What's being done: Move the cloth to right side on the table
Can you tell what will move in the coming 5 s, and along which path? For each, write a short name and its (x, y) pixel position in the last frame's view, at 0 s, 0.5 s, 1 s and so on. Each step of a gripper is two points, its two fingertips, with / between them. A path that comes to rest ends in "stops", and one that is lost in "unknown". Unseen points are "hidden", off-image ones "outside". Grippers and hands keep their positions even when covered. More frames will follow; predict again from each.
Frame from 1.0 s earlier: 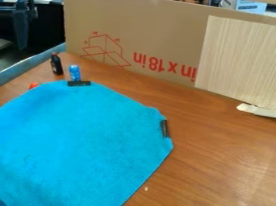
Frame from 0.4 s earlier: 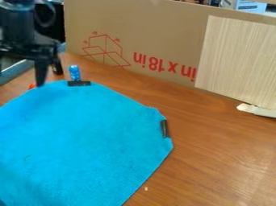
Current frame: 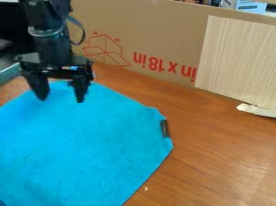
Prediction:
blue cloth with black taped corners: (72, 145) (72, 145) (72, 145) (72, 145) (78, 142) (86, 141) (98, 141) (114, 143) (128, 141) (134, 141) (134, 142)
black robot gripper: (43, 100)/(80, 102) (56, 123)/(89, 126) (62, 133)/(94, 140) (70, 137)/(99, 145) (79, 132)/(109, 140) (88, 129)/(118, 135) (102, 131)/(132, 134) (118, 134)/(149, 136) (132, 131)/(161, 131) (137, 133)/(166, 131) (136, 124)/(168, 122)

